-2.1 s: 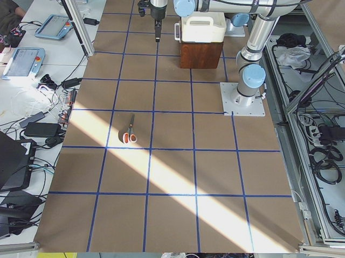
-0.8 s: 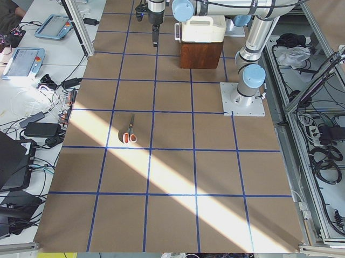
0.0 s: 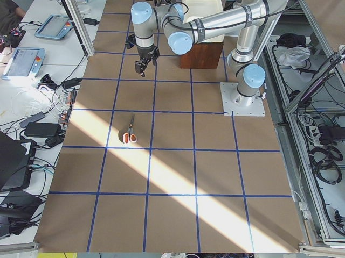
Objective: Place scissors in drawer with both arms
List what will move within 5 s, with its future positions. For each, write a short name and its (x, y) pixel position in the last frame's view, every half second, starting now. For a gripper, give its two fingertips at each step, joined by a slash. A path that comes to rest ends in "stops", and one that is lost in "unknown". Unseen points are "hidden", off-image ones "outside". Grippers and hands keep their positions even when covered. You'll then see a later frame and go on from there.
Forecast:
orange-handled scissors: (130, 131) (130, 131) (130, 131) (130, 131) (130, 131) (130, 131) (129, 131) (129, 132) (129, 130) (130, 121) (133, 103)
wooden drawer with white handle: (192, 36) (192, 36) (192, 36) (192, 36) (192, 36) (192, 36) (192, 36) (192, 36) (189, 36) (185, 36) (178, 36)
robot's left gripper: (143, 77)/(154, 67) (136, 98)/(150, 91) (128, 118)/(144, 114) (127, 126)/(142, 125) (126, 128)/(140, 128) (126, 129)/(140, 129) (125, 129)/(139, 129) (125, 130)/(136, 131) (126, 130)/(132, 131) (127, 122)/(133, 122) (130, 103)/(137, 102)
robot's right gripper: (172, 17)/(160, 14) (175, 15)/(163, 17) (174, 21)/(162, 26) (175, 26)/(165, 31) (176, 29)/(166, 34) (177, 30)/(167, 35) (178, 30)/(169, 36) (178, 32)/(169, 37) (176, 33)/(167, 38) (170, 34)/(165, 37) (164, 33)/(158, 35)

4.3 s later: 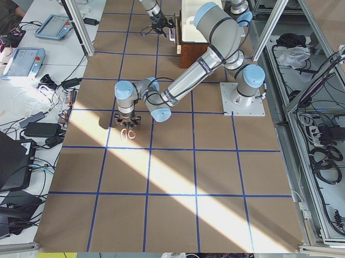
orange-handled scissors: (128, 128) (132, 110) (135, 93) (138, 79) (141, 71) (145, 62) (150, 52) (157, 42) (163, 33) (166, 33) (169, 34)
wooden drawer with white handle: (187, 36) (181, 36) (174, 36) (171, 36) stops
robot's left gripper: (126, 127)/(132, 127) (129, 111)/(136, 111) (132, 90)/(138, 90) (137, 72)/(143, 72) (140, 65)/(147, 65) (142, 62)/(149, 61) (145, 56)/(151, 55) (152, 43)/(158, 42) (161, 34)/(166, 33) (167, 32)/(172, 31) (168, 34)/(174, 34)
robot's right gripper: (173, 34)/(167, 37) (166, 33)/(161, 36) (160, 33)/(155, 35) (156, 33)/(150, 35) (154, 32)/(148, 35) (153, 31)/(146, 33) (152, 15)/(141, 16) (159, 0)/outside outside outside outside

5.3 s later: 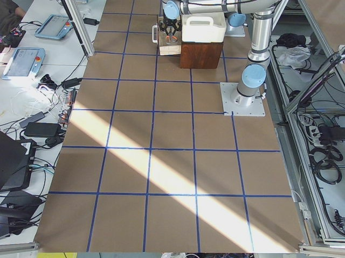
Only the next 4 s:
orange-handled scissors: (171, 34) (171, 37) (171, 39) stops
robot's left gripper: (168, 36)/(174, 36) (169, 38)/(174, 38) (168, 38)/(174, 38) (163, 32)/(175, 32) (161, 22)/(173, 19) (159, 21)/(168, 14) (154, 34)/(158, 24) (149, 47)/(151, 35) (151, 45)/(153, 34)

